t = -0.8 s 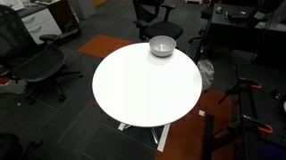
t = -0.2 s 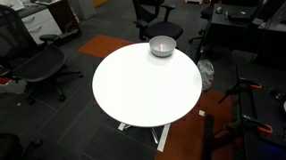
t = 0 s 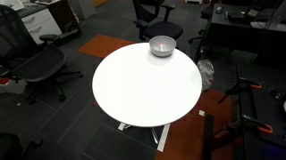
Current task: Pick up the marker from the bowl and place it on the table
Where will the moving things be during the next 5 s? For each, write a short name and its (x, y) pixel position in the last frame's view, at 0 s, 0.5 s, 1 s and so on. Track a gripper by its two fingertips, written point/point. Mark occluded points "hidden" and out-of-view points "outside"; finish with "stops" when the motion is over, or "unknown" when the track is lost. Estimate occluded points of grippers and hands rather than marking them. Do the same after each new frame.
white marker with red cap: (161, 47) (161, 47) (161, 47) (161, 47) (161, 47) (161, 47) (161, 47) (161, 47) (161, 47) (162, 47) (164, 38)
gripper: (245, 16)/(243, 23) (218, 7)/(209, 12) (187, 17)/(174, 22) (179, 23)/(164, 26) (174, 32)/(159, 35) (170, 39)/(156, 41) (170, 43)/(157, 45) (171, 45)/(158, 47) (169, 47)/(158, 49) (165, 48)/(162, 48) (164, 40)/(161, 40)

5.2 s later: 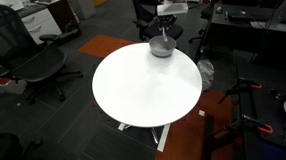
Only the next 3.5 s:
white marker with red cap: (164, 34) (168, 25) (162, 52) (162, 67) (161, 82) (157, 88) (152, 89) (151, 90)
gripper: (165, 32)/(162, 33) (166, 20)/(162, 21) (156, 45)/(153, 47) (158, 67)/(155, 69) (158, 80)/(155, 83) (153, 81)/(150, 84) (153, 80)/(147, 85) (154, 64)/(140, 74)

